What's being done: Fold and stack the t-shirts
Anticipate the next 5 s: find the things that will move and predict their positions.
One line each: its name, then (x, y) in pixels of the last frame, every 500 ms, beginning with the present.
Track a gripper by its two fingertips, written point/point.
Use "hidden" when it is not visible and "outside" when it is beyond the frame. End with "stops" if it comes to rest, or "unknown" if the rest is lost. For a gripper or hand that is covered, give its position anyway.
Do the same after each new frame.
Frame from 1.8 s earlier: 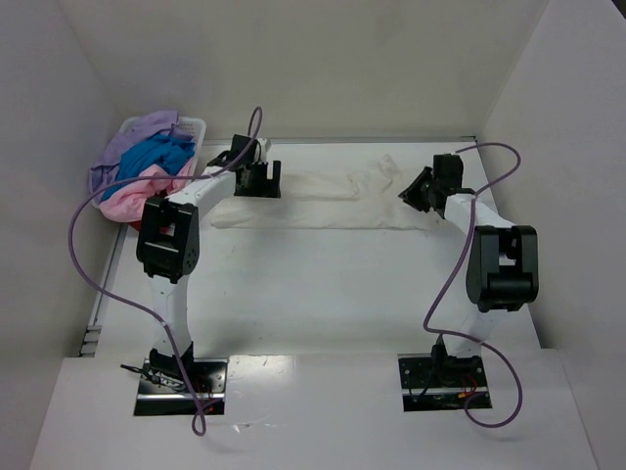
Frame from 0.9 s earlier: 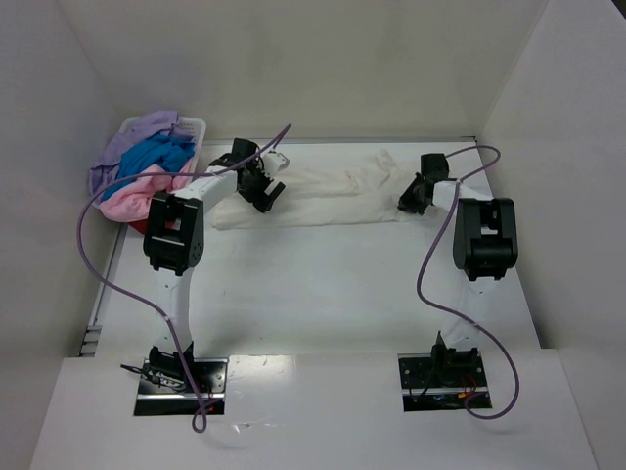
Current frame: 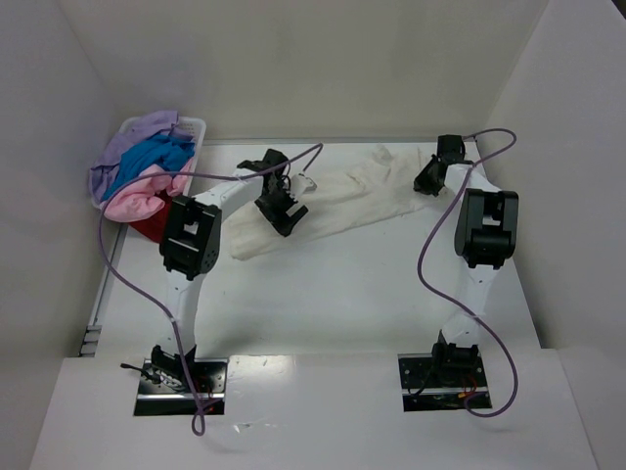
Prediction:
white t-shirt: (333, 201) (340, 230) (337, 242) stops
robot's left gripper: (272, 218)/(288, 236) (300, 256)/(320, 269) (332, 290)/(352, 301) (334, 292)/(356, 301) (317, 279)/(341, 289) (286, 295)/(313, 300) (282, 317)/(310, 318) (284, 327)/(313, 328) (292, 325)/(320, 324) (296, 325)/(321, 324) (296, 331)/(309, 330)
robot's right gripper: (415, 188)/(415, 189) (402, 189)/(402, 189) (369, 177)/(370, 178) (335, 171)/(336, 171) (343, 157)/(363, 165) (370, 225)/(394, 239) (360, 284)/(382, 297) (367, 316)/(383, 328) (365, 320)/(377, 329) (366, 322)/(369, 324) (360, 326)/(360, 326)

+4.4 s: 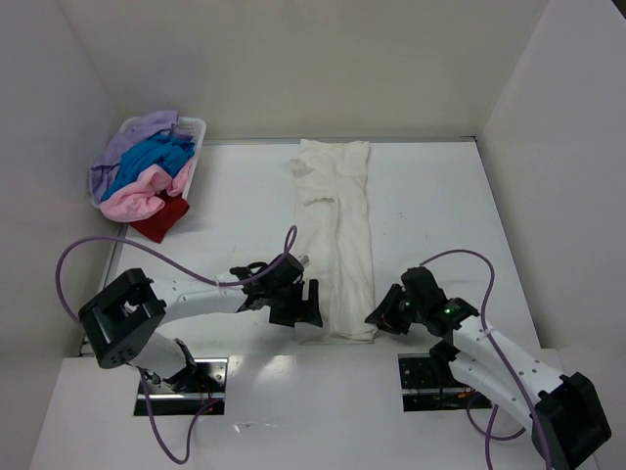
white t-shirt: (335, 243) (334, 243) (333, 242) (332, 228) (332, 210) (331, 206) stops
robot's left gripper: (296, 325)/(321, 324) (294, 330)/(312, 329) (300, 331)/(300, 331) (309, 291)/(309, 291) (300, 244)/(300, 244) (300, 221)/(300, 221) (298, 212)/(299, 212) (278, 202)/(300, 198) (309, 225)/(314, 225) (312, 236)/(317, 236) (302, 201)/(312, 200)
robot's right gripper: (366, 321)/(371, 324) (361, 326)/(362, 326) (357, 315)/(357, 315) (349, 276)/(349, 276) (365, 230)/(365, 230) (361, 218)/(361, 218) (362, 201)/(362, 201) (353, 189)/(372, 200) (360, 198)/(360, 198) (349, 220)/(349, 220) (342, 207)/(342, 207)

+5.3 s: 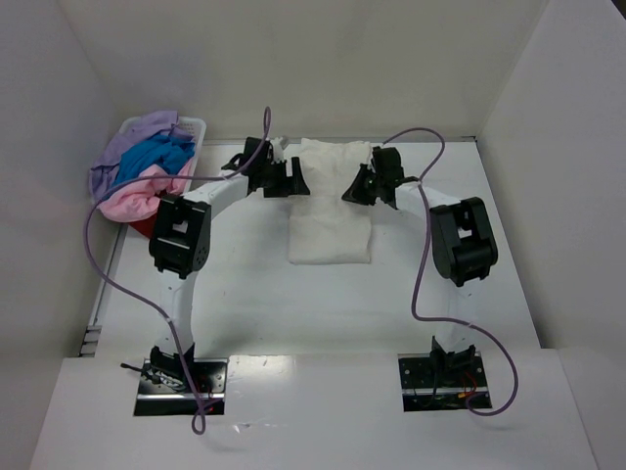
white t-shirt: (331, 202) (331, 202) (331, 202) (331, 202) (331, 202) (331, 202) (331, 202) (331, 202) (329, 216) (326, 223) (321, 210)
robot's left gripper: (288, 195)/(309, 193) (290, 199)/(303, 198) (301, 215)/(311, 213) (290, 191)/(312, 187) (275, 205)/(301, 202) (276, 257)/(301, 255) (284, 256)/(308, 253) (295, 253)/(303, 252) (298, 264)/(298, 264) (299, 264)/(299, 264) (288, 203)/(288, 203)
robot's right gripper: (344, 197)/(344, 197) (354, 185)/(355, 186) (355, 201)/(355, 201) (355, 207)/(357, 207) (360, 209)/(378, 218) (362, 243)/(381, 255) (357, 251)/(374, 260) (362, 254)/(363, 254) (364, 256)/(364, 256) (360, 253)/(360, 253) (356, 203)/(356, 203)

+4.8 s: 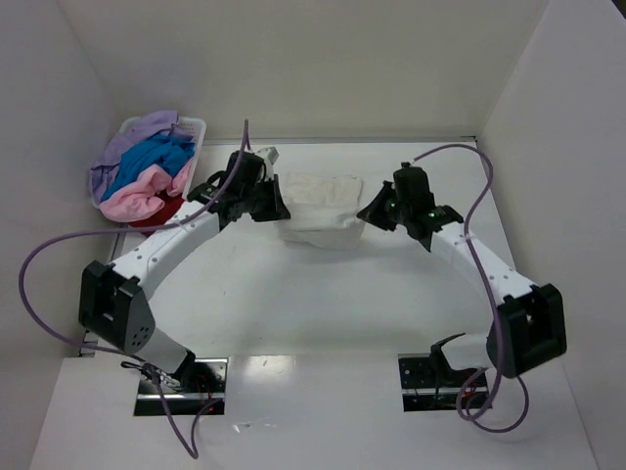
robot's left gripper: (288, 215)/(288, 215) (292, 188)/(292, 188) (269, 181)/(289, 176) (295, 163)/(300, 163) (306, 184)/(306, 184) (295, 168)/(303, 167) (284, 171)/(294, 169) (254, 100)/(285, 101) (267, 147)/(300, 155) (242, 179)/(275, 183) (240, 191)/(271, 192)
robot's right gripper: (360, 215)/(360, 215) (357, 187)/(357, 187) (347, 178)/(359, 185) (356, 157)/(356, 157) (338, 186)/(338, 186) (337, 174)/(337, 174) (342, 171)/(342, 171) (362, 122)/(377, 128) (364, 171)/(384, 180) (357, 185)/(378, 193) (349, 191)/(370, 201)

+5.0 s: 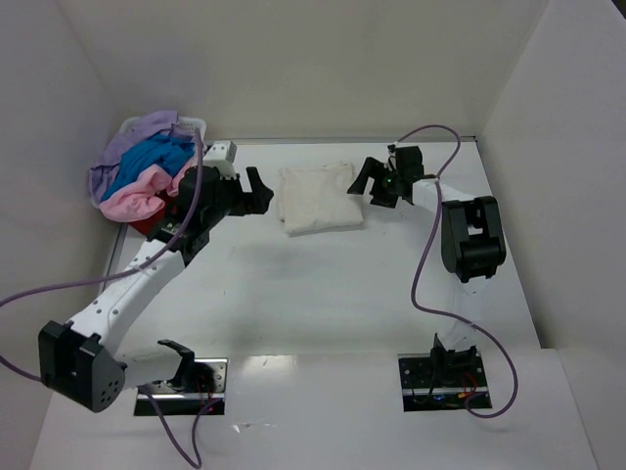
robot's left gripper: (240, 192)/(271, 192) (262, 206)/(288, 203) (272, 213)/(296, 211) (272, 212)/(296, 211) (257, 206)/(284, 205) (277, 207)/(286, 206) (286, 218)/(293, 218) (275, 221)/(290, 220) (261, 197)/(287, 197) (257, 207)/(283, 208) (255, 212)/(282, 213)
robot's right gripper: (349, 191)/(370, 201) (361, 197)/(365, 198) (339, 197)/(339, 197) (346, 203)/(348, 203) (382, 164)/(392, 167) (359, 176)/(359, 176) (349, 200)/(349, 200) (352, 206)/(371, 212) (371, 165)/(397, 175) (356, 185)/(378, 195) (339, 185)/(360, 194)

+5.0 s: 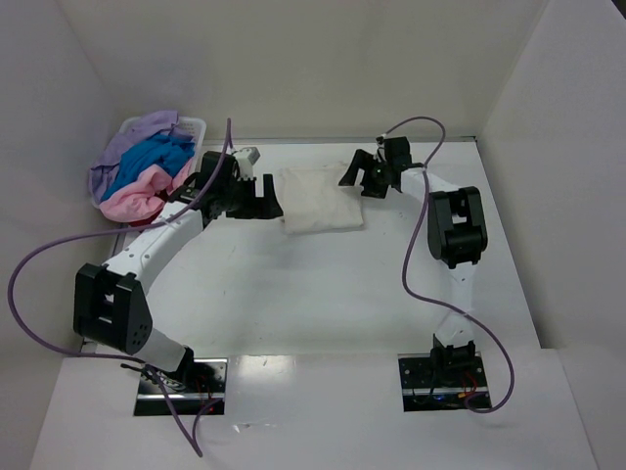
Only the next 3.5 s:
white t-shirt: (321, 199) (321, 199) (344, 194) (389, 186) (425, 180) (446, 180) stops
robot's left gripper: (255, 212)/(282, 213) (252, 213)/(279, 213) (247, 209)/(274, 210) (247, 210)/(274, 211) (249, 217)/(275, 219) (254, 225)/(279, 227) (256, 217)/(280, 219) (243, 215)/(269, 219)
robot's right gripper: (340, 184)/(361, 193) (337, 188)/(352, 194) (342, 192)/(342, 192) (389, 184)/(389, 184) (456, 172)/(456, 172) (471, 183)/(490, 186) (428, 145)/(451, 153) (402, 182)/(428, 197)

